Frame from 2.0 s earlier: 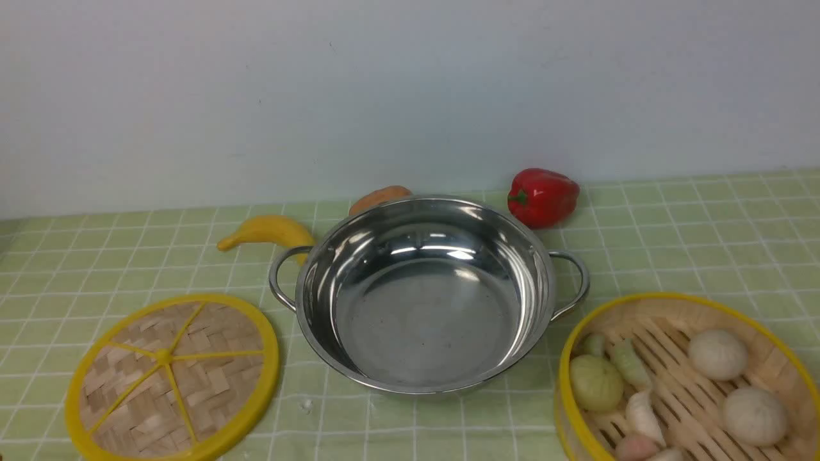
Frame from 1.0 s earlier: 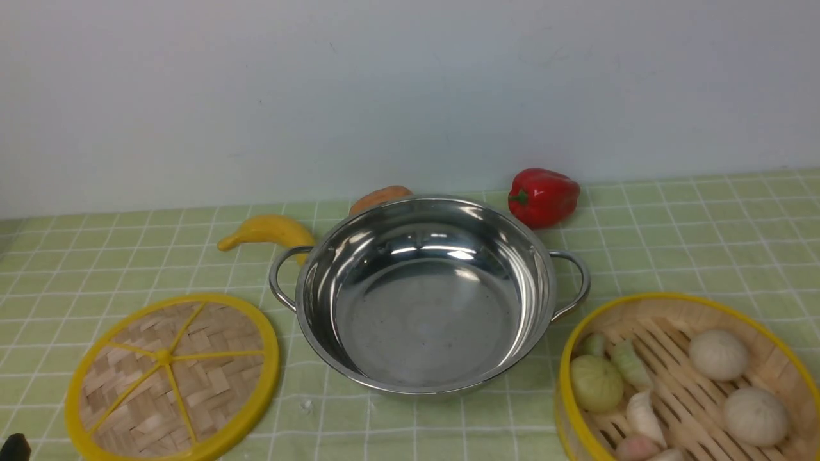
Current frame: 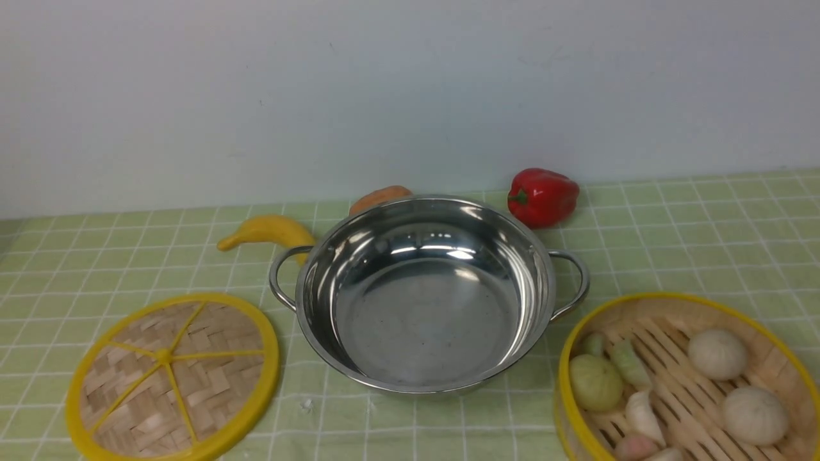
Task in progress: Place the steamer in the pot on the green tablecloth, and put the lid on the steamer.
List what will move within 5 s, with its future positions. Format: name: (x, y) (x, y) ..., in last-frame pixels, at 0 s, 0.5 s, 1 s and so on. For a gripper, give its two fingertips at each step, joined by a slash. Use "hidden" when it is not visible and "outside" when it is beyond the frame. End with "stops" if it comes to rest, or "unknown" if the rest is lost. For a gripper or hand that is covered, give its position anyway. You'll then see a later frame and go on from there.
bamboo steamer with food: (692, 401) (692, 401) (692, 401) (692, 401) (710, 401) (621, 358) (504, 305) (428, 283) (420, 290) stops
robot's left gripper: outside outside/(7, 372) outside/(72, 450) outside outside outside outside outside outside (37, 358)/(75, 350) (115, 313)/(145, 309)
robot's right gripper: outside outside outside (799, 378)/outside (815, 400)/outside outside (550, 180)/(557, 179) (516, 248)/(522, 247) (503, 254)/(509, 252) (494, 258)/(513, 253) (493, 235)/(535, 223)

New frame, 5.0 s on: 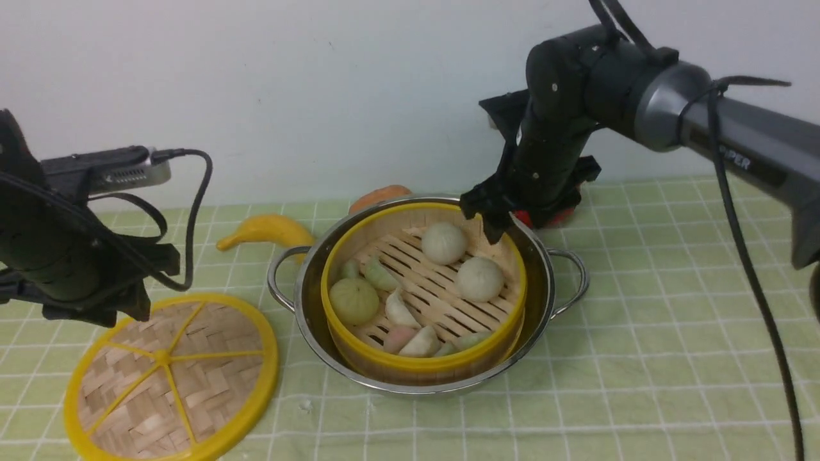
yellow-rimmed woven lid: (173, 379) (173, 379) (172, 379) (167, 342) (197, 207) (384, 265) (421, 278) stops
robot's left gripper: (115, 313)/(145, 309) (152, 346)/(178, 343) (151, 360)/(178, 357) (139, 349)/(153, 349) (248, 161)/(263, 163) (422, 242)/(435, 247) (413, 245)/(426, 250) (416, 250)/(429, 255) (389, 161)/(453, 190) outside/(329, 5) (253, 315)/(253, 315)
robot's right gripper: (493, 235)/(535, 223) (501, 130)/(551, 119) outside outside outside outside outside outside outside outside outside

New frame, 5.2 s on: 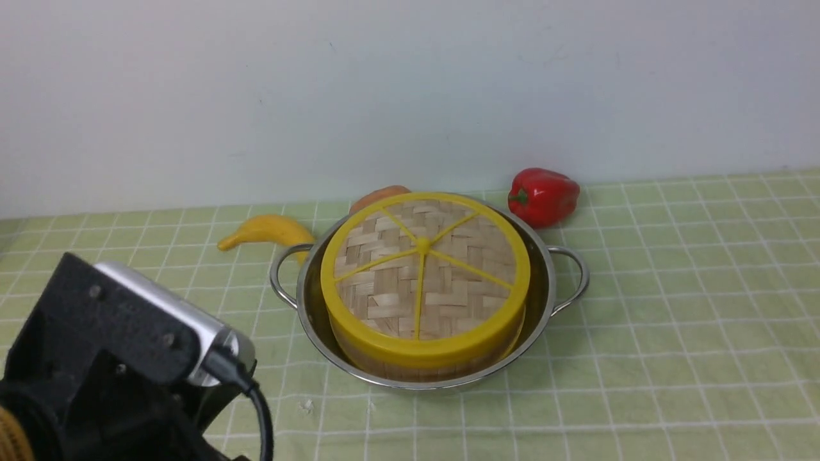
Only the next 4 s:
robot's left gripper: (247, 369)/(247, 369) (236, 363)/(237, 364) outside outside outside outside stops

